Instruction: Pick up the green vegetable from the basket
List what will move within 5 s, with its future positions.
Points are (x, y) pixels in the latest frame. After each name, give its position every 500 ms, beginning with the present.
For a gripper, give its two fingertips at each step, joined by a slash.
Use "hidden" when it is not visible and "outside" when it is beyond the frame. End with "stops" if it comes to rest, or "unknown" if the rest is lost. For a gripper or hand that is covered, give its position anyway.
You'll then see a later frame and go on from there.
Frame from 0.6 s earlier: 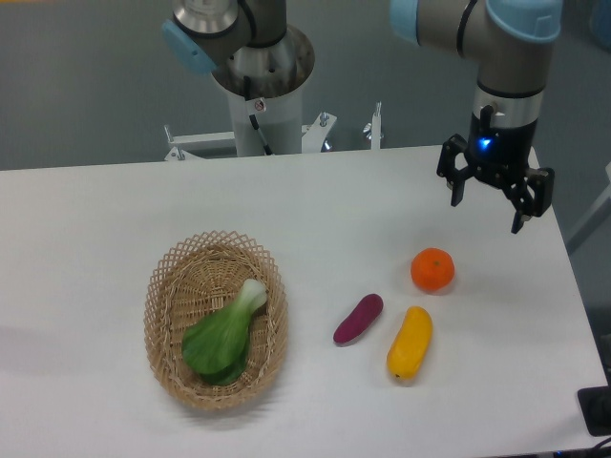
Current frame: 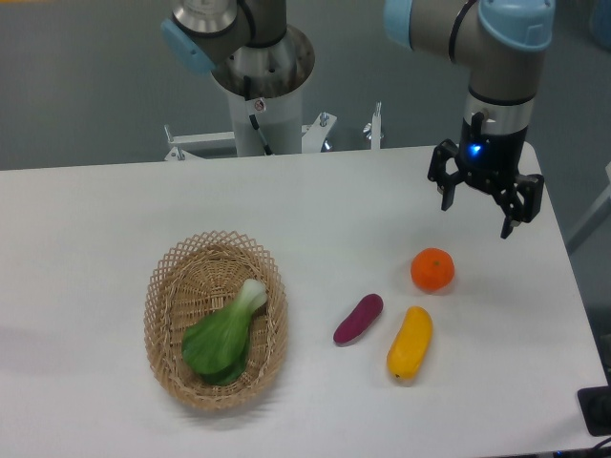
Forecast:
green bok choy: (222, 337) (222, 337) (222, 337) (222, 337) (222, 337) (222, 337) (222, 337) (222, 338) (222, 340) (253, 338) (331, 324)
gripper: (502, 234)/(447, 208) (479, 255)/(423, 233) (406, 290)/(351, 269) (314, 302)/(265, 279) (267, 316)/(224, 290) (263, 318)/(221, 293) (263, 319)/(222, 295) (253, 317)/(232, 304) (253, 318)/(234, 307) (275, 314)/(255, 303) (366, 305)/(342, 295)

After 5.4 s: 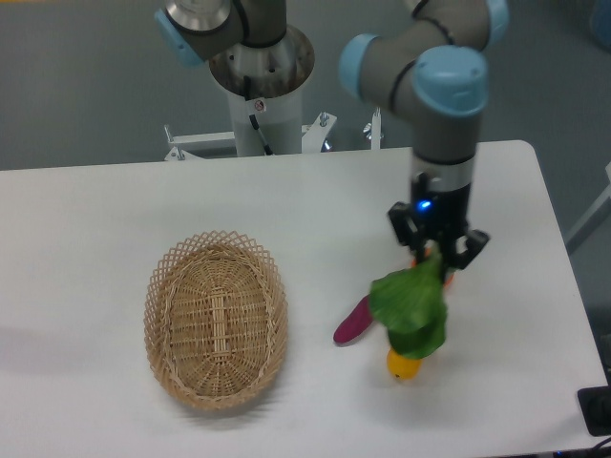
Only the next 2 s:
green bok choy: (411, 302) (443, 285) stops
gripper: (448, 277)/(423, 266) (479, 261)/(453, 250) (476, 263)/(451, 252) stops

